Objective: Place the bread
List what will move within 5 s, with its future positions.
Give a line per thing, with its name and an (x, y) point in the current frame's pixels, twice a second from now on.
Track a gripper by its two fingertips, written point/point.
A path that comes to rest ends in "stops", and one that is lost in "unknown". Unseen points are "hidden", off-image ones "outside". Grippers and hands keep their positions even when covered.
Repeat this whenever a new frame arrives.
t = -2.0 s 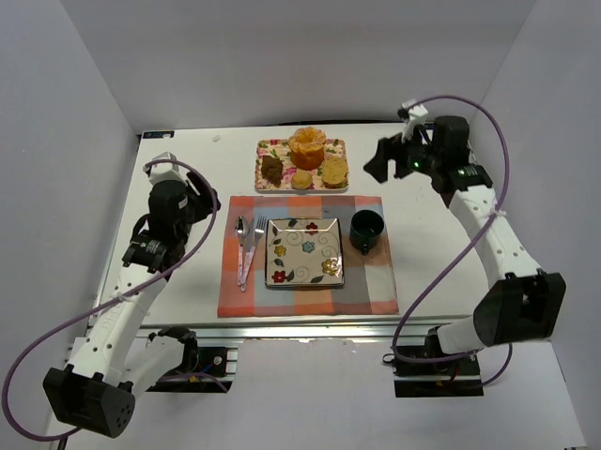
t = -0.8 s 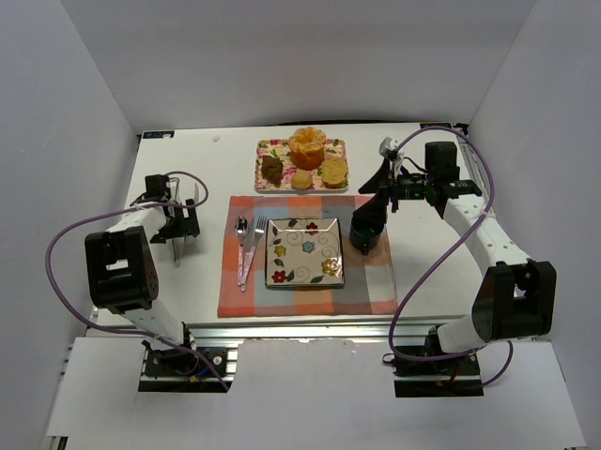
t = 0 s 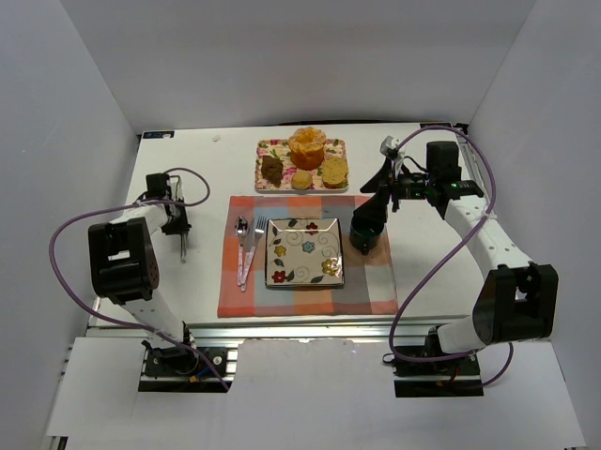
metal tongs: (181, 218) (195, 180) (240, 178) (276, 189) (282, 193) (283, 194) (281, 205) (279, 233) (285, 248) (279, 232) (260, 195)
small round yellow bun: (301, 180) (301, 180) (301, 180) (301, 180) (301, 180) (301, 180) (302, 189) (306, 217) (314, 242) stops
robot's left gripper: (182, 231)/(186, 231) (197, 194)/(206, 188) (239, 191)/(249, 184) (270, 202)/(283, 197) (273, 203)/(288, 200) (278, 203)/(289, 201) (274, 204)/(282, 203) (272, 252)/(280, 253) (274, 260)/(288, 261) (268, 232)/(282, 233) (247, 194)/(262, 193)

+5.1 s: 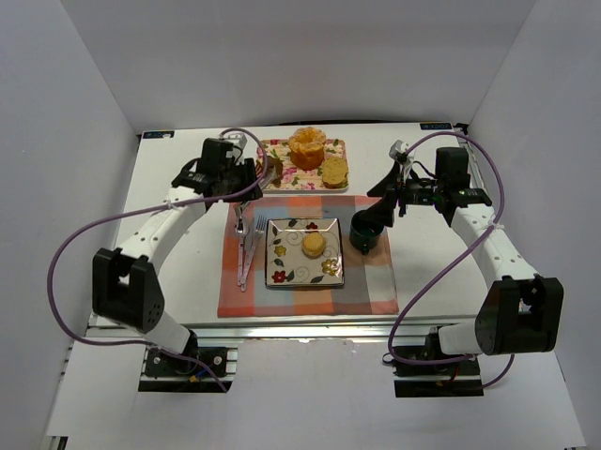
metal tongs: (255, 188) (258, 176) (261, 174) (263, 174) (263, 175) (261, 194) (266, 233) (270, 253) (270, 268) (267, 290) (266, 295)
dark brown croissant: (271, 170) (272, 170) (272, 170) (272, 170) (272, 170) (274, 180) (284, 214) (291, 238) stops
robot's left gripper: (247, 196)/(262, 194) (245, 182)/(260, 181) (250, 183)/(265, 183) (252, 184)/(268, 184) (254, 187)/(267, 186) (251, 196)/(263, 196) (254, 253)/(266, 254) (256, 260)/(271, 261) (254, 251)/(272, 252) (256, 248)/(270, 249) (254, 269)/(267, 270)

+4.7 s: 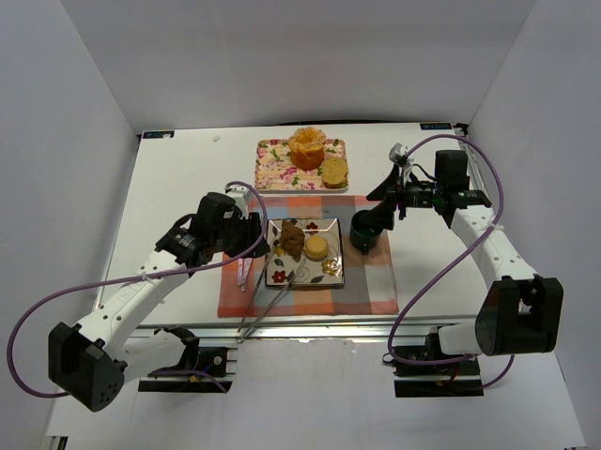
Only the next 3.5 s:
metal tongs: (266, 295) (266, 295) (266, 295) (267, 291) (263, 262) (213, 218) (189, 220) (186, 223)
robot's left gripper: (257, 248)/(269, 249) (254, 269)/(267, 270) (257, 275)/(266, 276) (264, 278)/(264, 278) (250, 242)/(250, 242) (188, 203)/(188, 203) (164, 214)/(180, 211) (152, 190)/(179, 177)
robot's right gripper: (359, 218)/(366, 198) (359, 218)/(366, 197) (359, 218)/(366, 197) (359, 218)/(366, 197) (359, 218)/(366, 198) (360, 221)/(366, 200) (360, 221)/(367, 201) (364, 198)/(385, 185)

